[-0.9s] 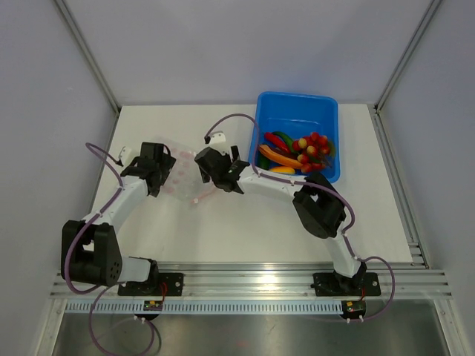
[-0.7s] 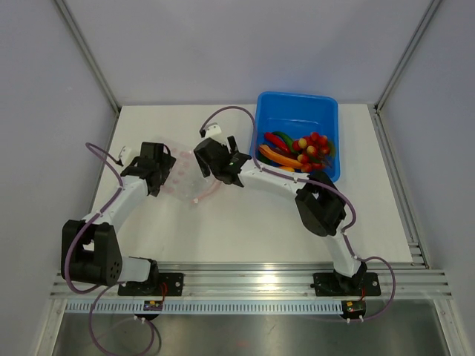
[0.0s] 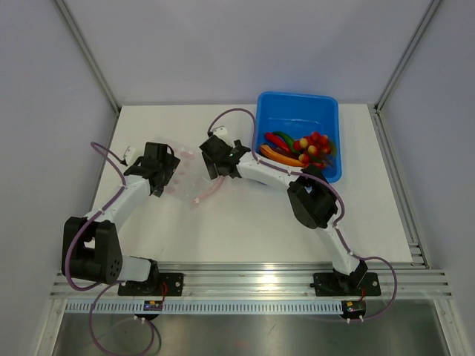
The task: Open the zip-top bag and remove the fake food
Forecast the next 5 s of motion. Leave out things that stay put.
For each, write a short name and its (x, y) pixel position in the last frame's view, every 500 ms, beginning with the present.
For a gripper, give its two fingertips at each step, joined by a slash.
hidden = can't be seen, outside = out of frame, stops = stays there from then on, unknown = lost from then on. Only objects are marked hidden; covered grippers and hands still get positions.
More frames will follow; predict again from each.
robot's right gripper: (219, 171)/(239, 164) (222, 170)/(244, 164) (225, 166)/(246, 162) (227, 162)/(249, 158) (231, 158)/(252, 154) (236, 154)/(254, 141) (238, 152)/(251, 134) (237, 155)/(250, 138) (240, 161)/(253, 144) (245, 166)/(257, 148) (248, 167)/(258, 151)

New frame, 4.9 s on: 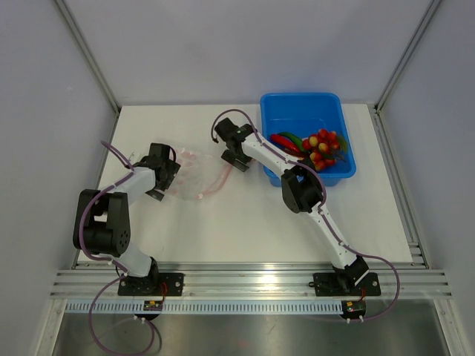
pale pink fake egg: hidden (248, 158) (248, 158) hidden hidden hidden hidden hidden hidden hidden (289, 145)
robot's left gripper: (162, 193)/(174, 172) (162, 193)/(174, 172) (162, 193)/(174, 172) (162, 193)/(174, 173) (162, 194)/(174, 173) (164, 190)/(176, 169) (171, 187)/(186, 167) (178, 182)/(195, 162) (179, 181)/(195, 162) (178, 181)/(195, 162) (174, 169)/(193, 151)
robot's right gripper: (248, 167)/(258, 151) (247, 165)/(256, 147) (246, 164)/(253, 150) (247, 165)/(252, 154) (242, 157)/(248, 147) (243, 131)/(253, 123) (275, 131)/(288, 128) (275, 143)/(287, 141) (279, 148)/(295, 146) (276, 149)/(299, 148) (283, 137)/(307, 138)

